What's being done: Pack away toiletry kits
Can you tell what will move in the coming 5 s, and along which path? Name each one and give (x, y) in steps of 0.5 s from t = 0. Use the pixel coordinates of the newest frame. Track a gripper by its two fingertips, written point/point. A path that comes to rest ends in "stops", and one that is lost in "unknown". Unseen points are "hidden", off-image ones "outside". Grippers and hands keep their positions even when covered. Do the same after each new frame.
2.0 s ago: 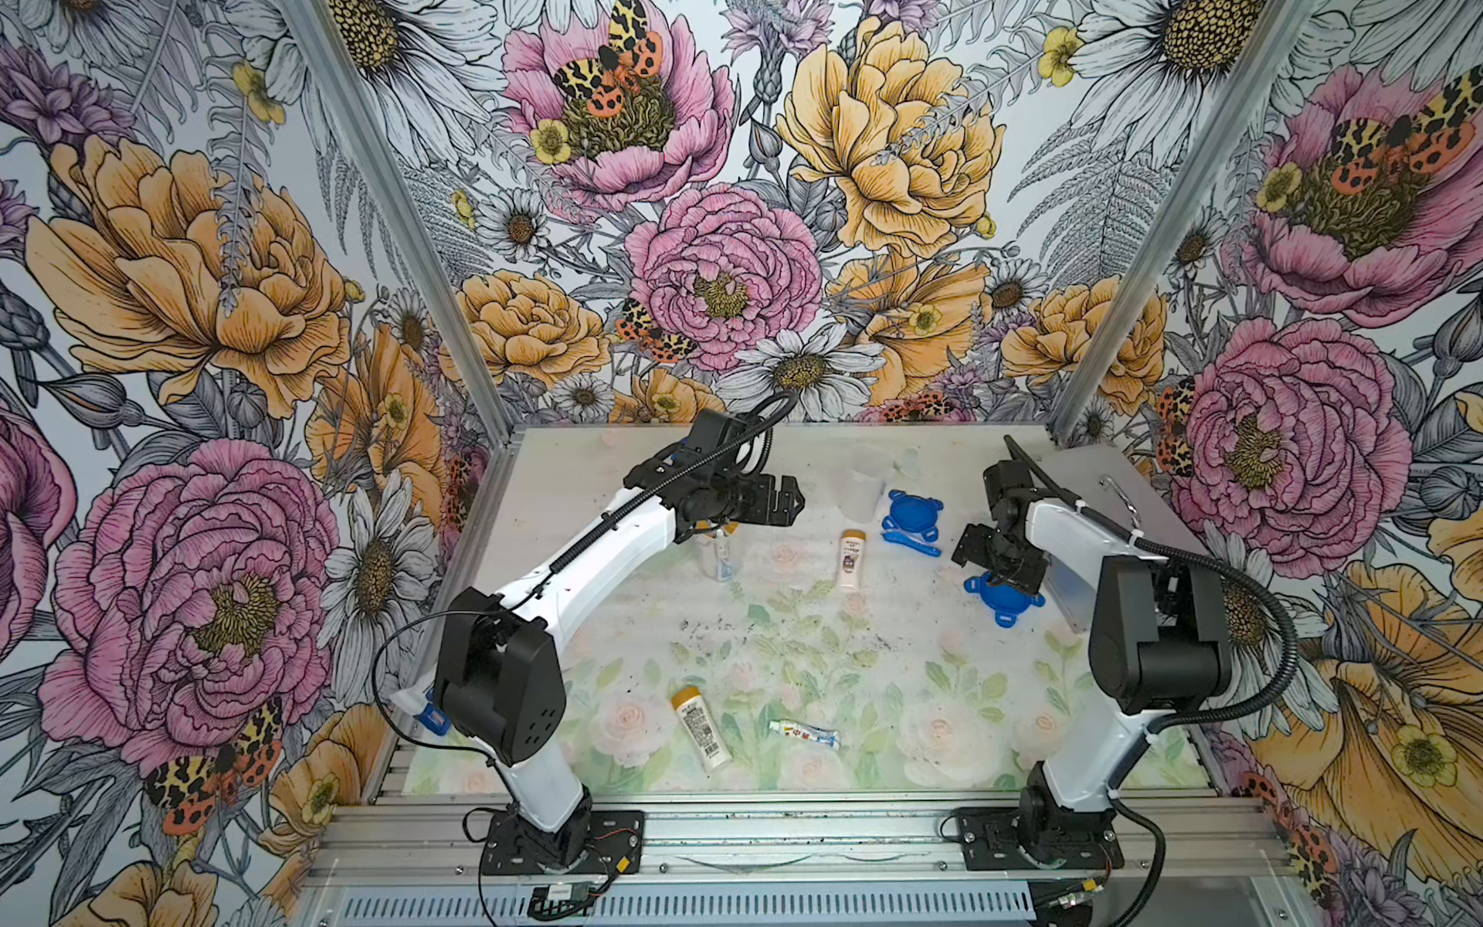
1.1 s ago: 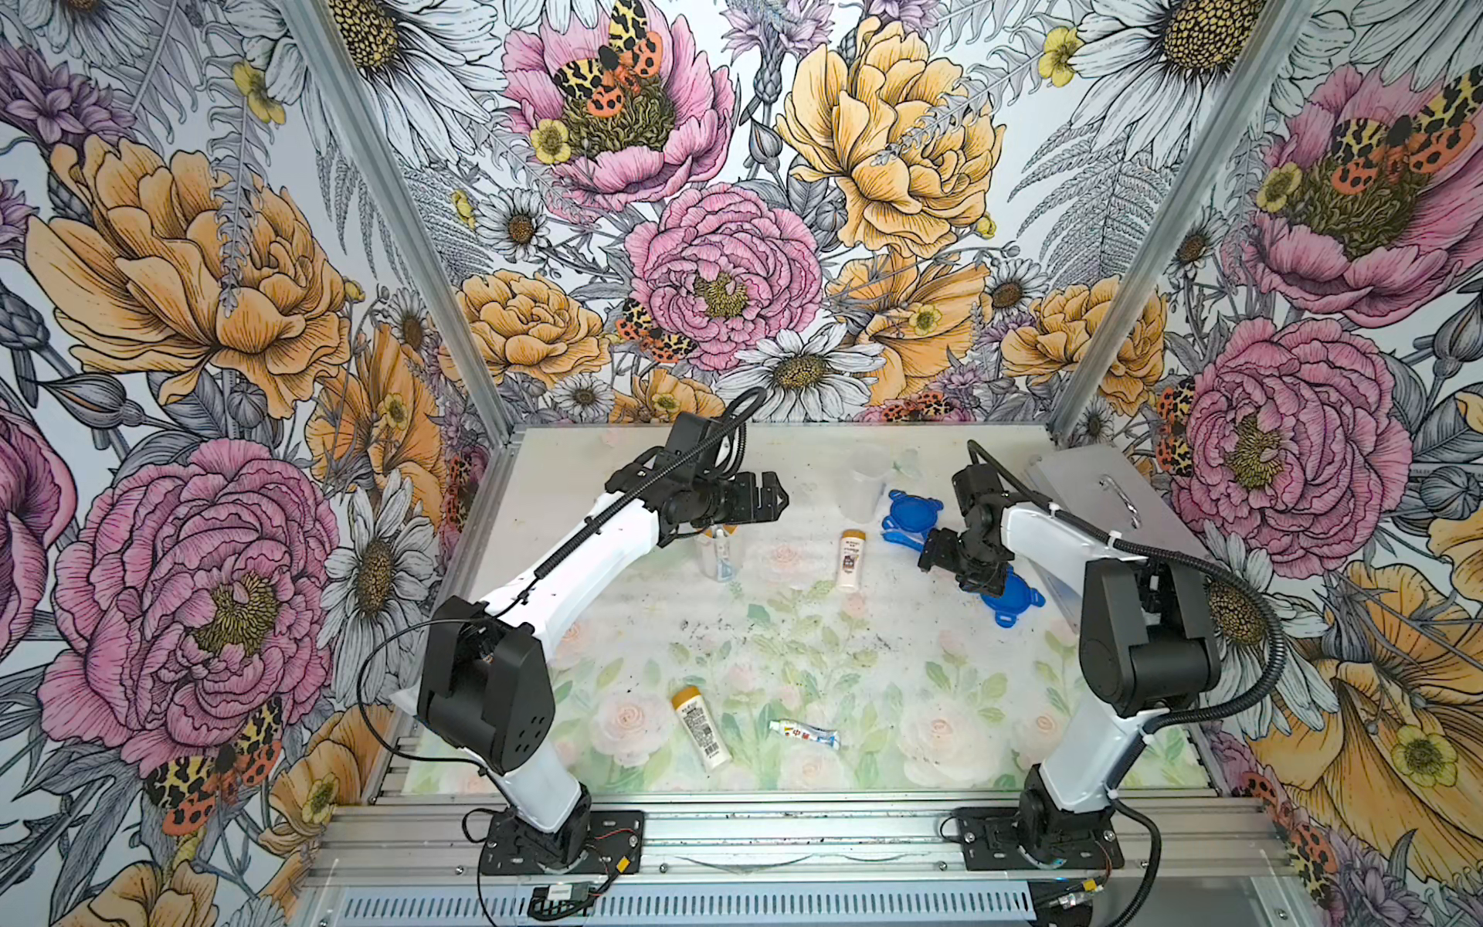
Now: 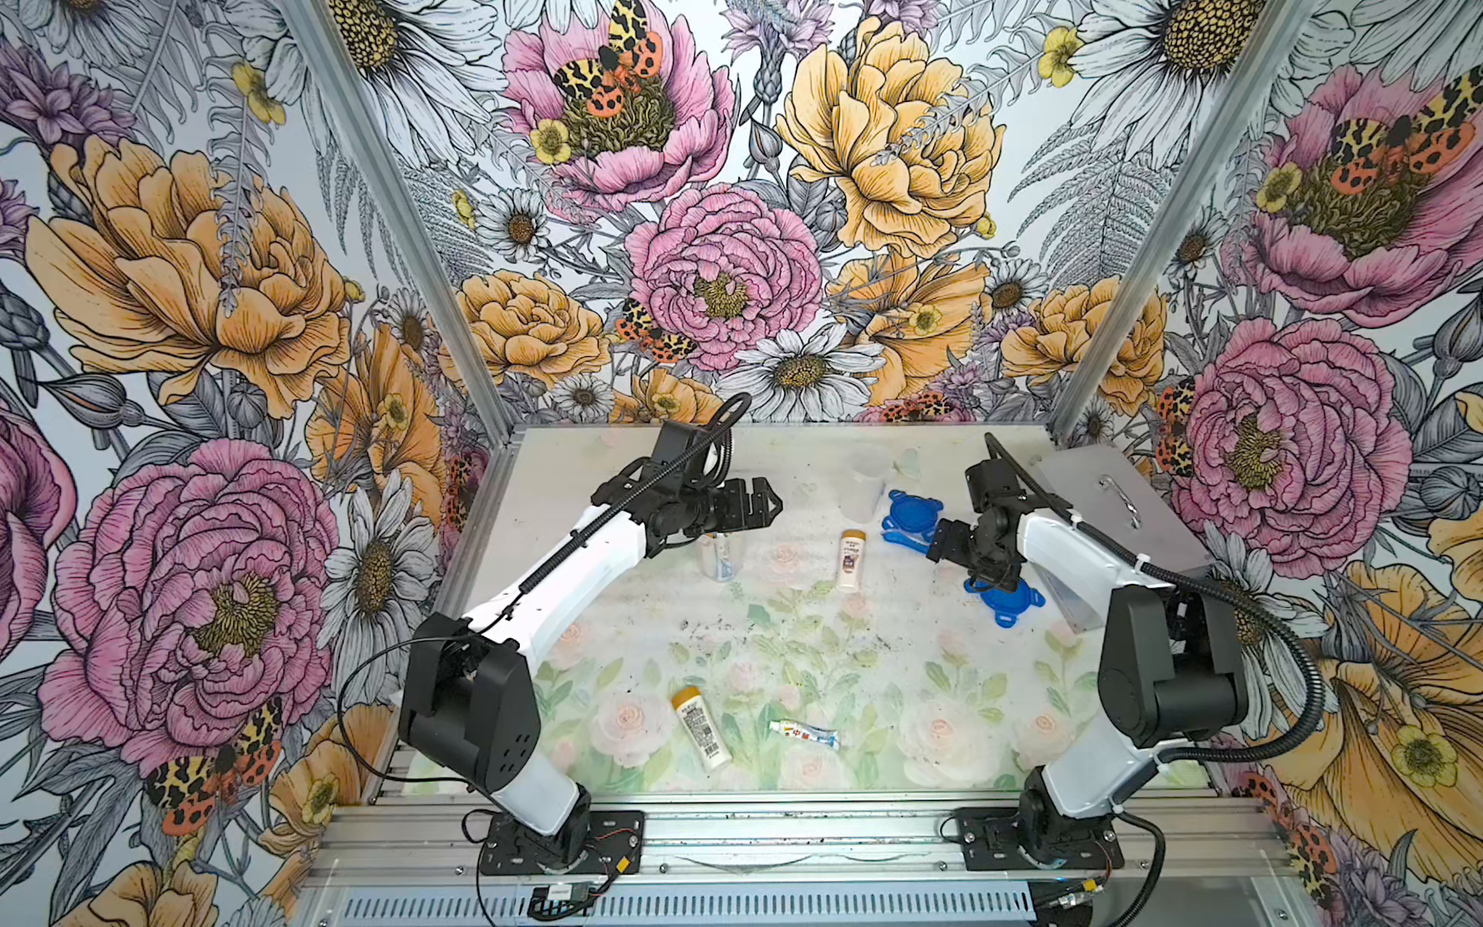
blue clip lid: (1003, 596) (1003, 596) (1003, 596) (1003, 596) (998, 595) (961, 595) (904, 600) stops
robot's left gripper: (730, 515)/(781, 507) (733, 516)/(785, 508) (735, 513)/(786, 505) (735, 513)/(786, 505) (737, 513)/(787, 504) (739, 512)/(790, 504) (736, 513)/(786, 503) (667, 510)/(705, 498) (679, 508)/(700, 503) (697, 511)/(709, 509) (708, 515)/(715, 514)
robot's right gripper: (934, 556)/(985, 578) (941, 563)/(992, 584) (932, 567)/(982, 588) (935, 570)/(985, 591) (937, 570)/(987, 593) (886, 575)/(936, 590) (832, 582)/(879, 591) (825, 578)/(871, 578) (818, 571)/(863, 569) stops

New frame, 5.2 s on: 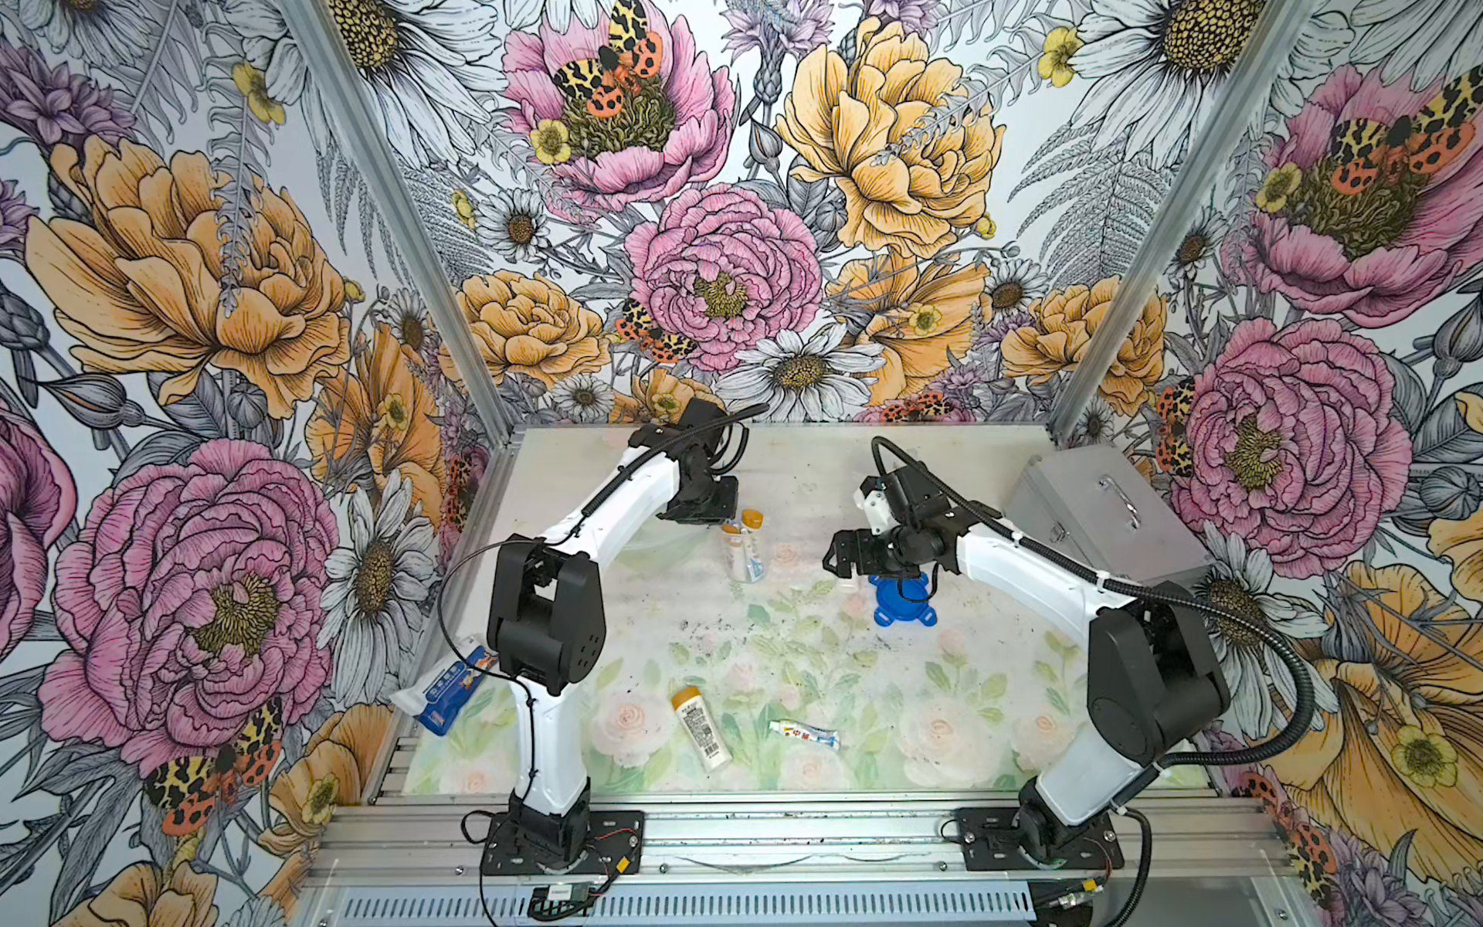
blue clip lid: (904, 600) (904, 600) (904, 600) (904, 600) (904, 600) (904, 602) (905, 607) (899, 607) (868, 578) (820, 539) (789, 544)
clear container with toiletries: (744, 549) (756, 557) (769, 565) (781, 572) stops
robot's left gripper: (718, 519)/(724, 519) (750, 546)/(756, 546) (736, 551)/(776, 553) (725, 546)/(785, 548) (720, 533)/(778, 530) (712, 520)/(769, 512) (704, 518)/(761, 509) (689, 516)/(745, 504) (682, 522)/(738, 509) (665, 538)/(721, 524) (648, 537)/(704, 520)
robot's right gripper: (827, 562)/(874, 564) (873, 573)/(924, 586) (888, 589)/(941, 605) (883, 580)/(937, 593) (875, 585)/(929, 594) (875, 592)/(926, 598) (877, 596)/(925, 600) (874, 606)/(923, 607) (850, 559)/(902, 554) (788, 527)/(840, 518) (763, 544)/(812, 532)

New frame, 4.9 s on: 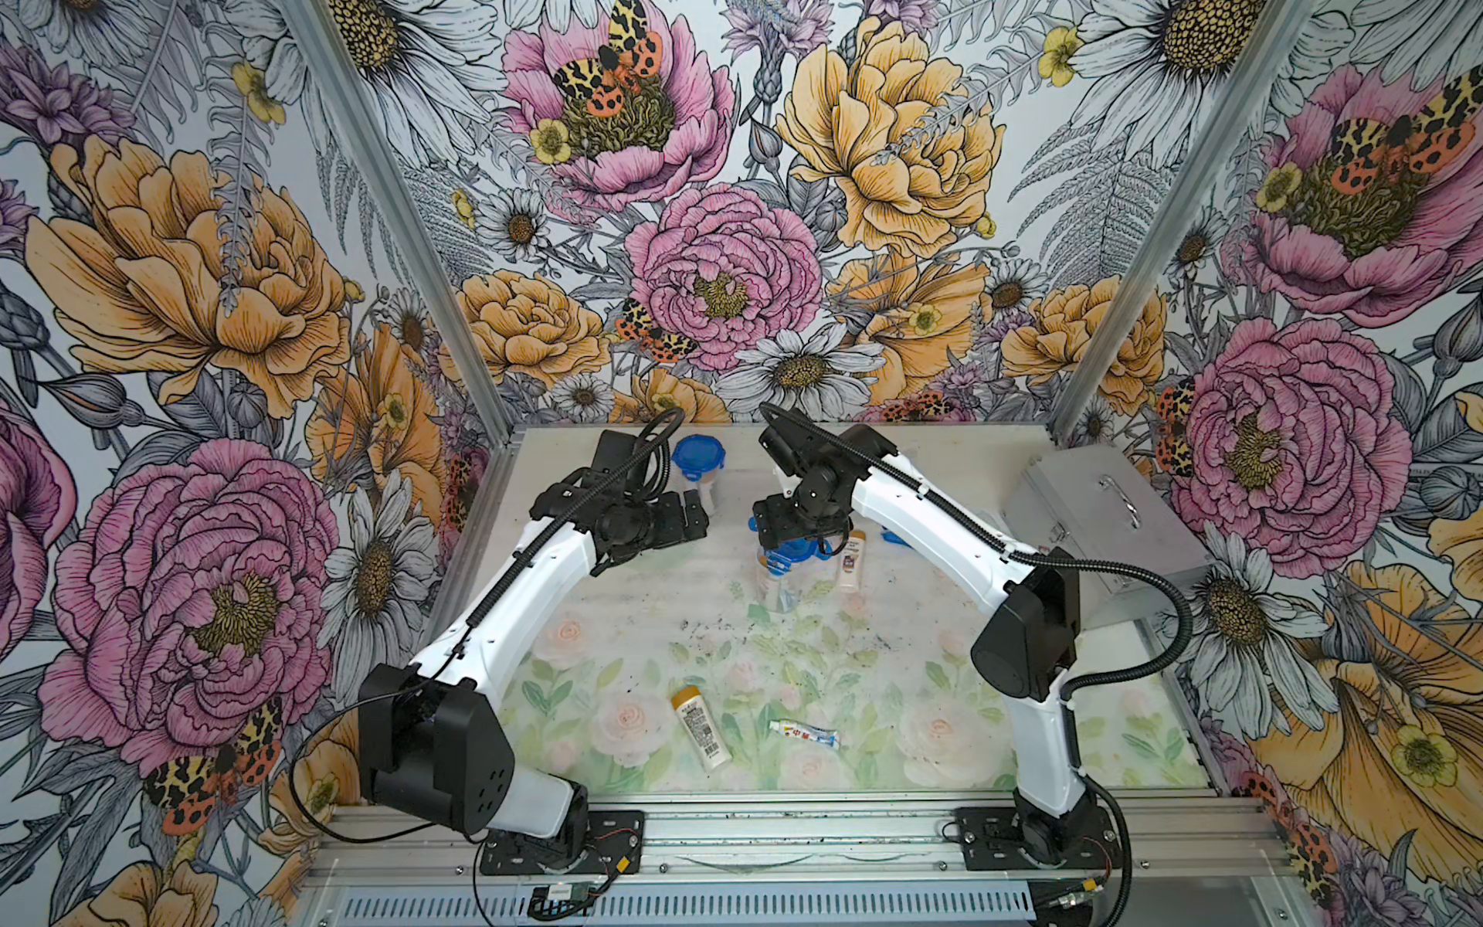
robot's left gripper: (650, 538)/(705, 522) (644, 537)/(700, 519) (646, 537)/(700, 520) (648, 540)/(702, 522) (650, 539)/(704, 521) (694, 517)/(745, 509) (731, 520)/(770, 519) (748, 531)/(783, 533) (748, 535)/(782, 537) (743, 521)/(778, 527) (740, 527)/(770, 532)
robot's right gripper: (765, 540)/(815, 528) (760, 551)/(809, 537) (759, 554)/(807, 538) (754, 555)/(804, 536) (753, 556)/(804, 537) (768, 539)/(823, 526) (805, 574)/(859, 562) (809, 565)/(861, 559) (808, 566)/(858, 561) (808, 559)/(849, 558) (800, 549)/(825, 549)

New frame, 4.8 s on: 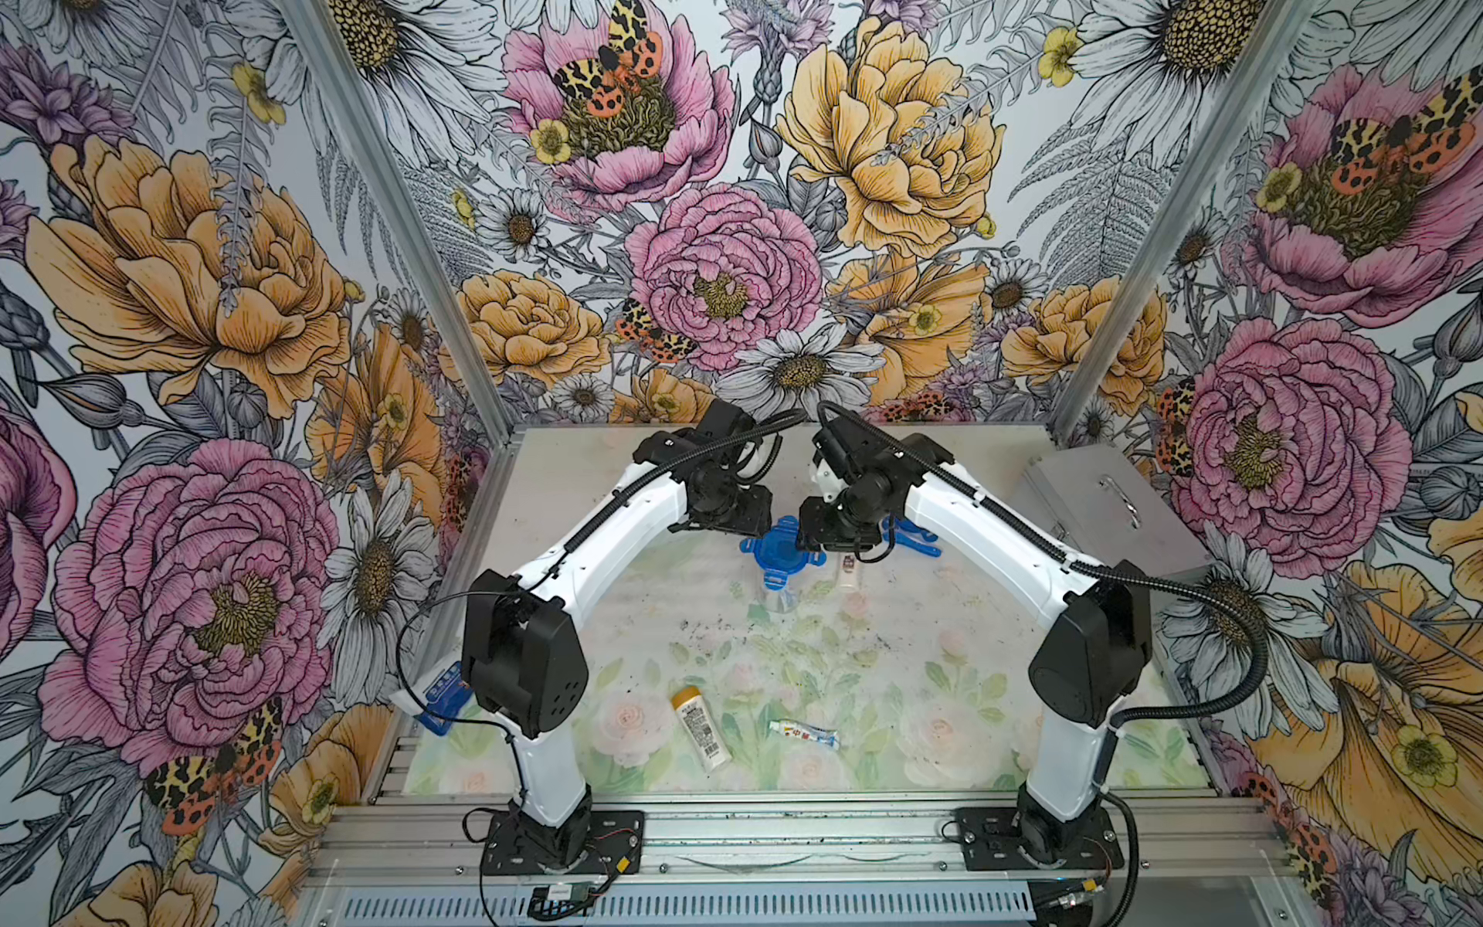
robot's left gripper: (740, 522)/(770, 527) (741, 534)/(771, 539) (740, 550)/(770, 554) (740, 553)/(769, 556) (742, 555)/(770, 558) (741, 555)/(768, 558) (743, 557)/(770, 558) (747, 561)/(772, 557) (744, 563)/(770, 557) (738, 563)/(766, 555) (730, 528)/(750, 522)
robot's right gripper: (800, 545)/(829, 545) (801, 552)/(820, 553) (796, 554)/(814, 555) (791, 556)/(810, 557) (784, 550)/(803, 551) (782, 549)/(803, 551) (777, 549)/(800, 551) stops

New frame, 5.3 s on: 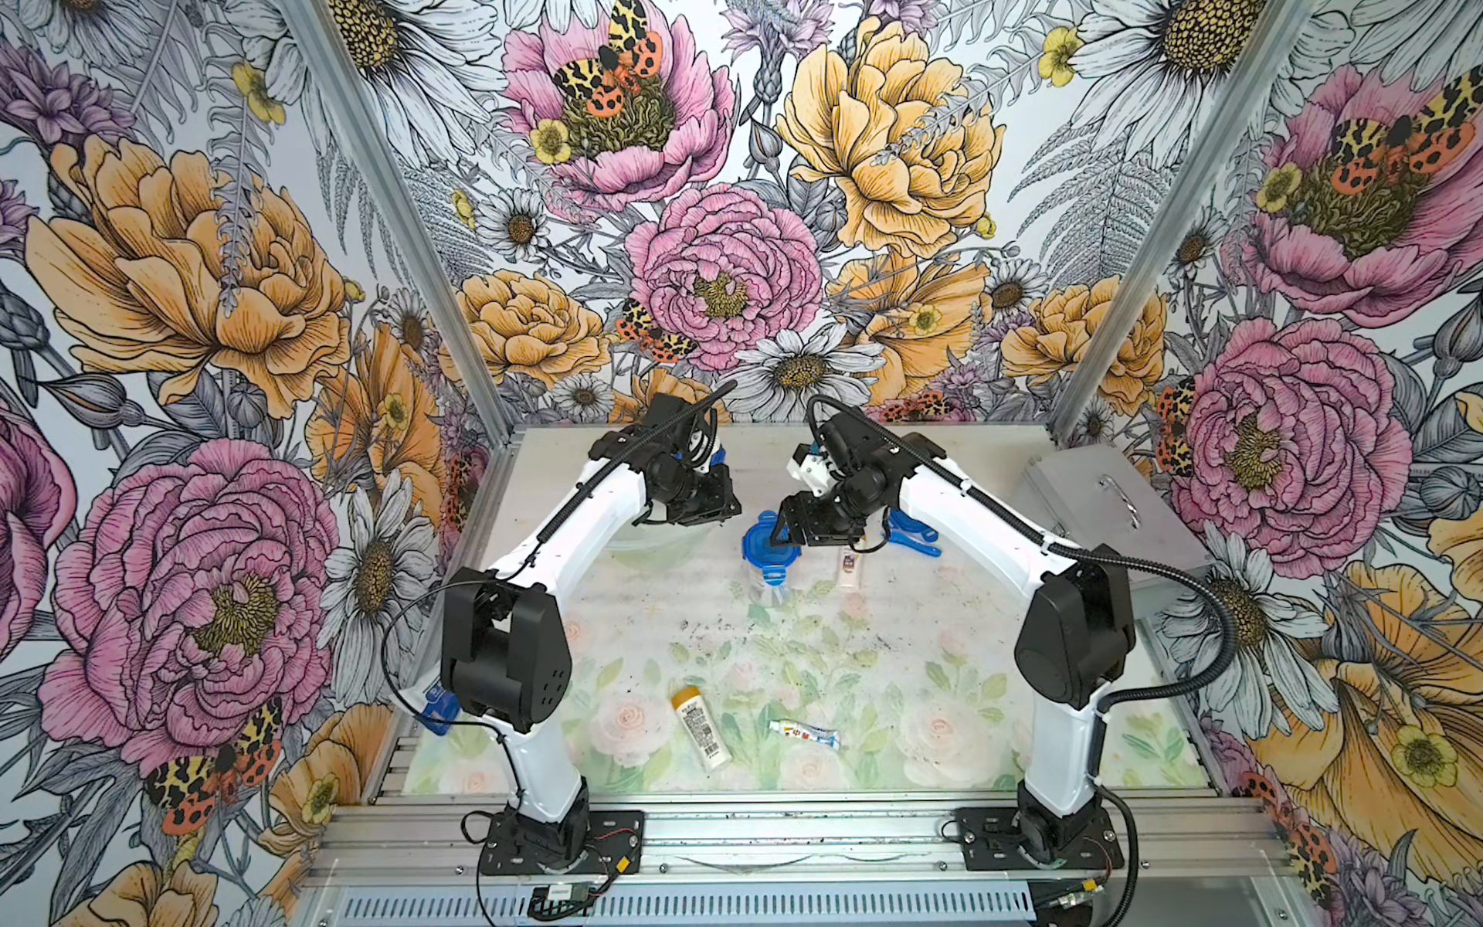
robot's left gripper: (732, 512)/(740, 510) (741, 523)/(748, 521) (754, 533)/(762, 531) (747, 542)/(755, 541) (741, 551)/(750, 549) (740, 550)/(748, 549) (734, 548)/(743, 546) (743, 553)/(752, 551) (744, 572)/(753, 570) (712, 568)/(727, 565) (733, 498)/(762, 494)
robot's right gripper: (772, 542)/(807, 542) (792, 566)/(828, 567) (799, 559)/(834, 563) (801, 555)/(836, 559) (803, 563)/(838, 568) (801, 561)/(836, 564) (799, 550)/(832, 553) (805, 564)/(837, 567) (800, 552)/(832, 556) (794, 546)/(826, 549) (792, 571)/(823, 572)

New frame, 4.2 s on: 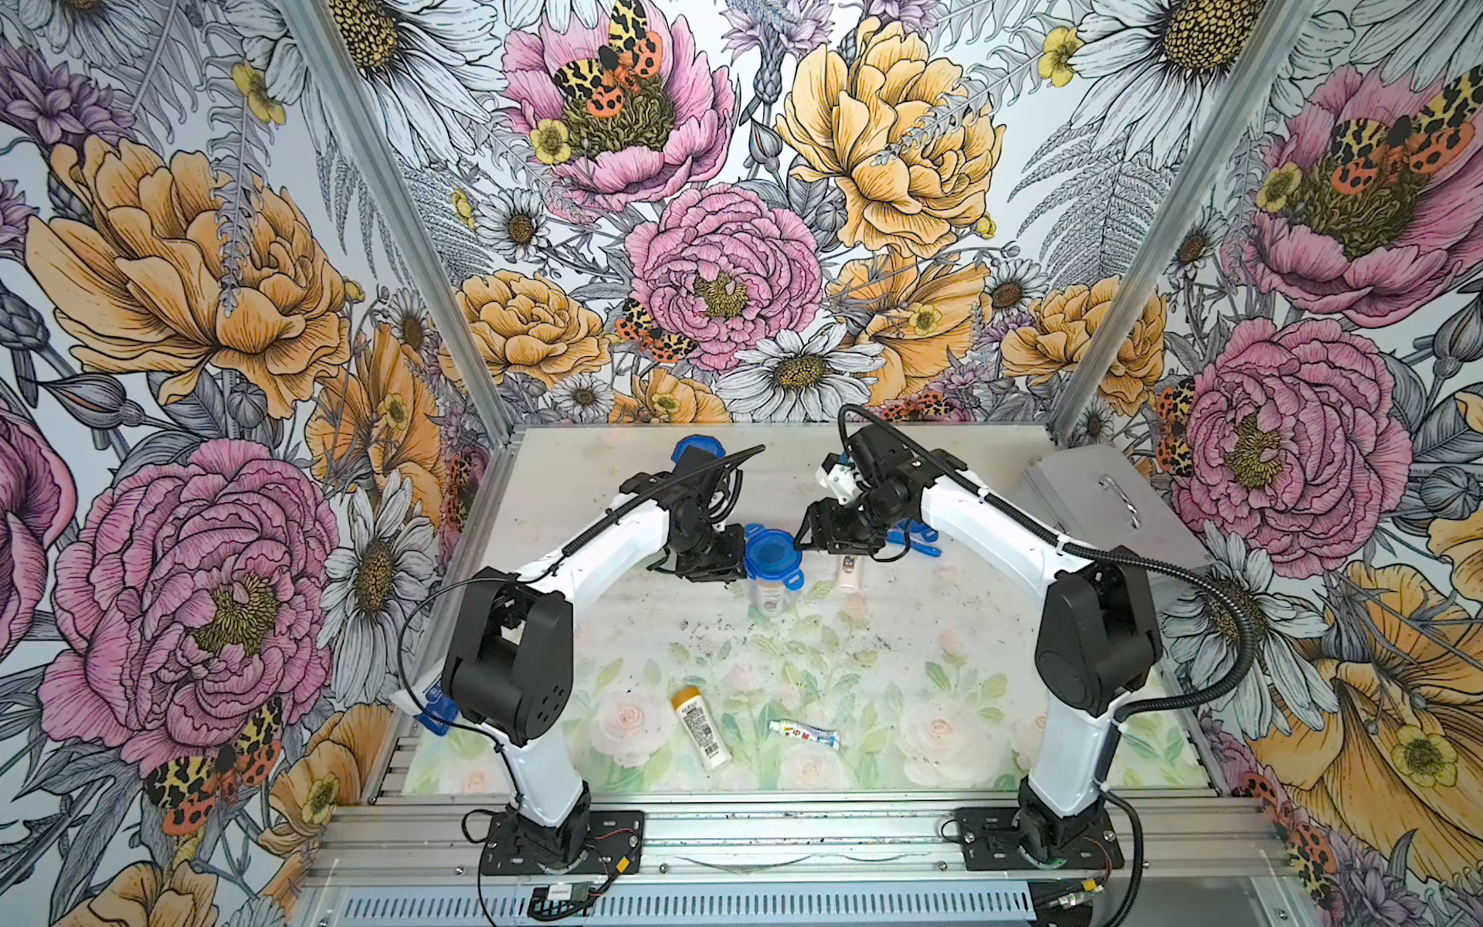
robot's left gripper: (736, 576)/(745, 575) (708, 544)/(738, 538) (750, 510)/(778, 506) (760, 518)/(785, 516) (758, 528)/(782, 526) (754, 542)/(778, 539) (746, 540)/(771, 536) (739, 541)/(768, 537) (735, 549)/(764, 544) stops
robot's right gripper: (795, 545)/(827, 549) (792, 549)/(823, 551) (794, 576)/(825, 578) (799, 579)/(829, 581) (801, 577)/(832, 580) (794, 555)/(823, 558) (802, 580)/(829, 581) (792, 593)/(819, 592) stops

